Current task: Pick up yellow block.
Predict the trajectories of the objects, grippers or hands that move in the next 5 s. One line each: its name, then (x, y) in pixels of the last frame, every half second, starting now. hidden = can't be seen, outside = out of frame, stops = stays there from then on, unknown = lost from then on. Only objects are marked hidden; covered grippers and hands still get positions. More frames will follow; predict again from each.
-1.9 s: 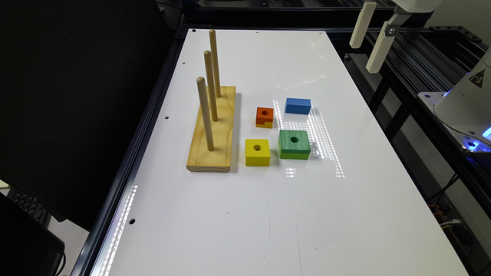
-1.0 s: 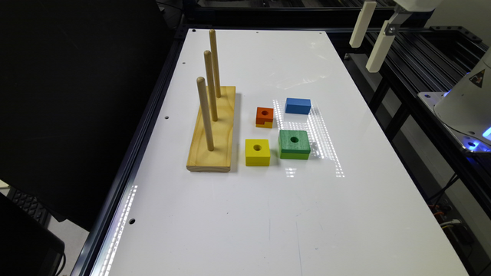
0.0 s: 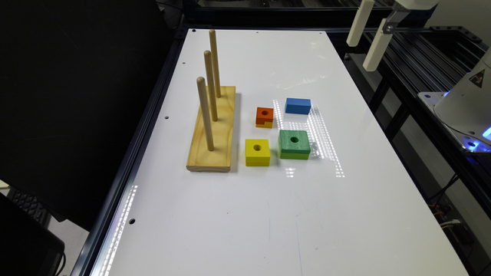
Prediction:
gripper: (360, 46) (343, 47) (334, 43) (322, 46) (312, 45) (307, 47) (300, 50) (297, 53) (294, 52) (286, 58) (281, 63)

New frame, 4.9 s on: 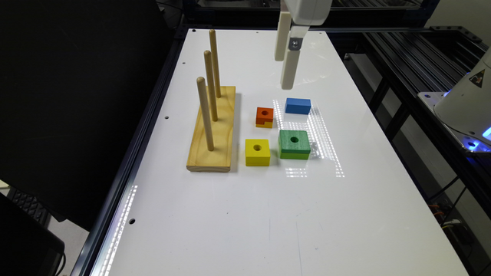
gripper: (283, 61) (272, 69) (273, 72) (268, 85) (267, 93) (266, 98) (262, 104) (254, 108) (252, 117) (253, 122) (253, 132)

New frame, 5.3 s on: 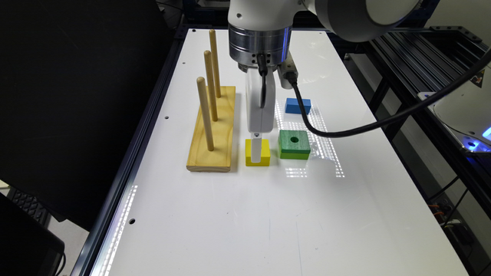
gripper: (253, 135) (253, 135) (254, 139) (255, 139) (255, 146) stops

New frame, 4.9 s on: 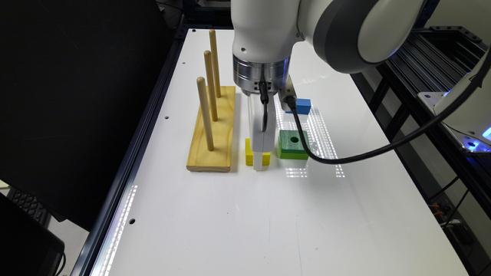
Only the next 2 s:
yellow block with hole: (258, 152) (258, 152) (259, 141) (260, 128) (261, 114)
gripper: (255, 149) (255, 149) (254, 146) (255, 134) (258, 112)

